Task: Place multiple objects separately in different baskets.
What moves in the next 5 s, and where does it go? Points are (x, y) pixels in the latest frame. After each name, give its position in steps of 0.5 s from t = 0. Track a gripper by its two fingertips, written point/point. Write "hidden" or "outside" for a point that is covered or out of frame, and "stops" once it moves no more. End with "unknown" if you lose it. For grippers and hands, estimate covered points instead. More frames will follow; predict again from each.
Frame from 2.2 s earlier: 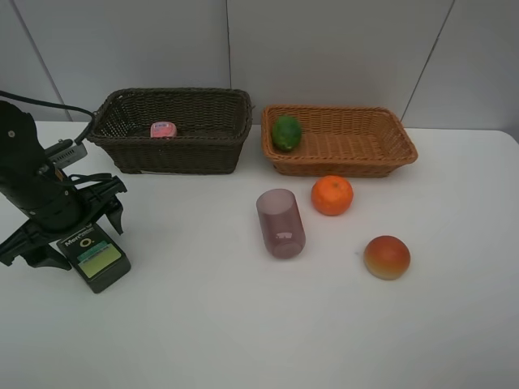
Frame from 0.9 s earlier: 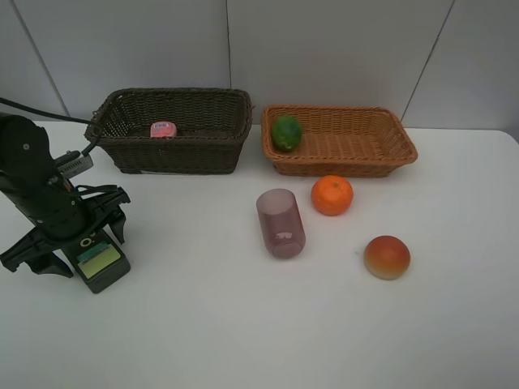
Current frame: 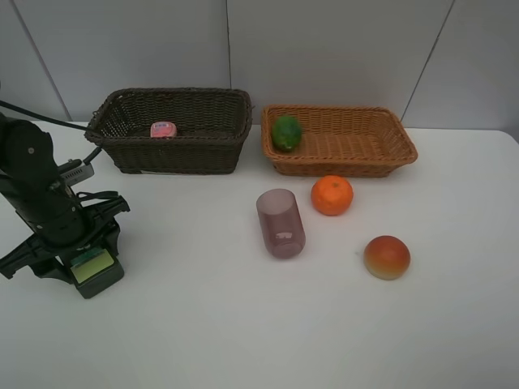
black bottle with green label: (86, 254) (86, 254) (82, 248) (66, 210) (65, 158) (108, 77) (144, 61) (157, 71) (161, 89) (168, 101) (187, 113)
left gripper: (70, 281)/(116, 254) (70, 281)/(116, 254) (63, 272)/(113, 250) (42, 226)/(96, 218) (37, 169)/(94, 171) (87, 98)/(133, 98) (127, 85)/(163, 86) (142, 92)/(174, 93) (145, 105)/(177, 109) (150, 114)/(183, 121) (159, 113)/(191, 111)

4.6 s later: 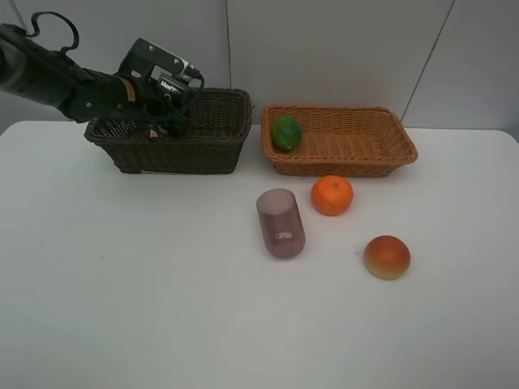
black bottle with green label: (170, 103) (192, 116) (205, 124) stops
left gripper: (152, 116)/(185, 123) (161, 112)/(193, 108) (166, 108)/(197, 98) (166, 104)/(196, 96) (160, 100)/(188, 93) (112, 87)/(148, 86) (12, 111)/(73, 122) (0, 123)/(4, 131) outside outside outside

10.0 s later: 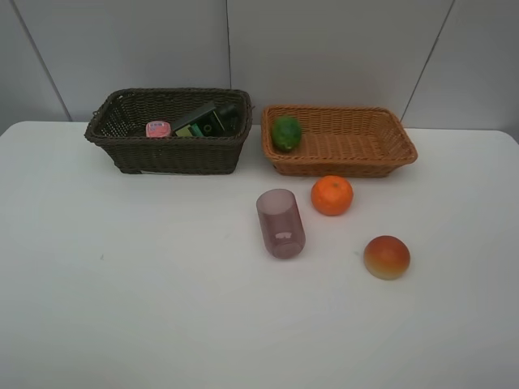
right gripper: outside (400, 148)/(465, 141) (386, 143)/(451, 127) (397, 169)/(459, 142) (393, 196)/(452, 169) (383, 221)/(438, 197) (372, 246)/(425, 225) (368, 256)/(419, 236) (365, 262)/(416, 242) (363, 268)/(413, 248) (364, 274)/(412, 254)

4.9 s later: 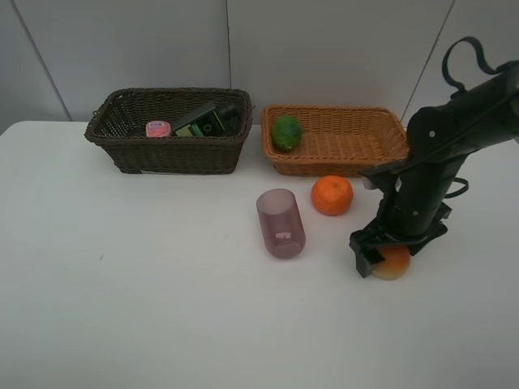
red-yellow peach: (388, 258) (389, 258) (389, 258) (389, 258) (392, 240) (400, 193) (387, 170) (373, 147) (359, 124) (353, 130) (349, 137)
right gripper: (362, 275)/(412, 254) (370, 272)/(410, 254) (370, 271)/(410, 254) (371, 272)/(410, 254) (371, 254)/(414, 236) (378, 207)/(422, 188) (366, 182)/(408, 164) (354, 159)/(392, 142) (342, 135)/(377, 120) (338, 137)/(375, 124) (335, 142)/(375, 128)

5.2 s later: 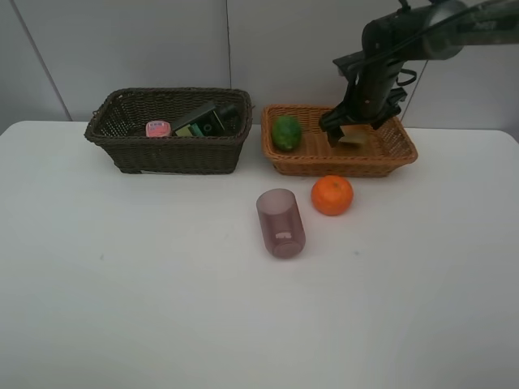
right gripper: (332, 145)/(375, 128) (337, 135)/(382, 119) (350, 108)/(401, 93) (360, 131)/(416, 116) (327, 145)/(384, 138) (314, 171)/(369, 173) (310, 180)/(364, 181) (306, 188)/(359, 188) (305, 195)/(357, 194) (306, 203)/(354, 201) (307, 204)/(350, 203)

